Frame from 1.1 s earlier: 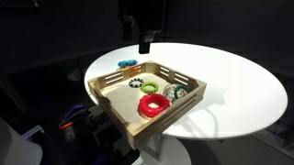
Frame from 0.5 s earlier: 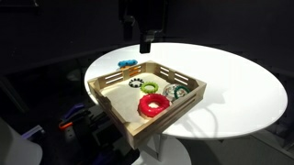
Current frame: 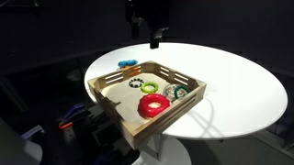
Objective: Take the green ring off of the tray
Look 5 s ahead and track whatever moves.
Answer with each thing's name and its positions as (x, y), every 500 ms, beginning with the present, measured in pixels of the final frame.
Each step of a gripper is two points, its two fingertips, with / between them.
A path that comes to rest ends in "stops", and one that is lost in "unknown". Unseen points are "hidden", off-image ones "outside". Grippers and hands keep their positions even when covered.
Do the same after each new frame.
light green ring: (149, 88) (149, 88) (149, 88) (149, 88) (149, 88) (149, 88) (149, 88) (150, 87) (152, 87) (153, 85) (150, 73)
gripper: (153, 49)/(136, 41) (159, 62)/(143, 54) (158, 74)/(149, 64) (157, 76)/(151, 66) (154, 80)/(149, 70) (153, 83)/(151, 73) (152, 86)/(151, 76) (153, 89)/(152, 80) (154, 87)/(153, 85) (154, 85)/(153, 83) (149, 72)/(148, 70)

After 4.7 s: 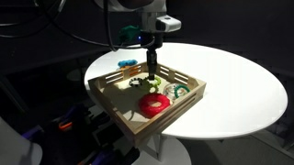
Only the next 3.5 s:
light green ring: (152, 82) (149, 66) (142, 57) (134, 55) (131, 59) (130, 61) stops
gripper: (151, 80)/(151, 78) (147, 64)/(146, 63) (142, 56)/(139, 55) (131, 52)/(129, 52) (132, 52)/(122, 50) (135, 52)/(122, 48) (136, 44)/(123, 40) (135, 25)/(121, 23)

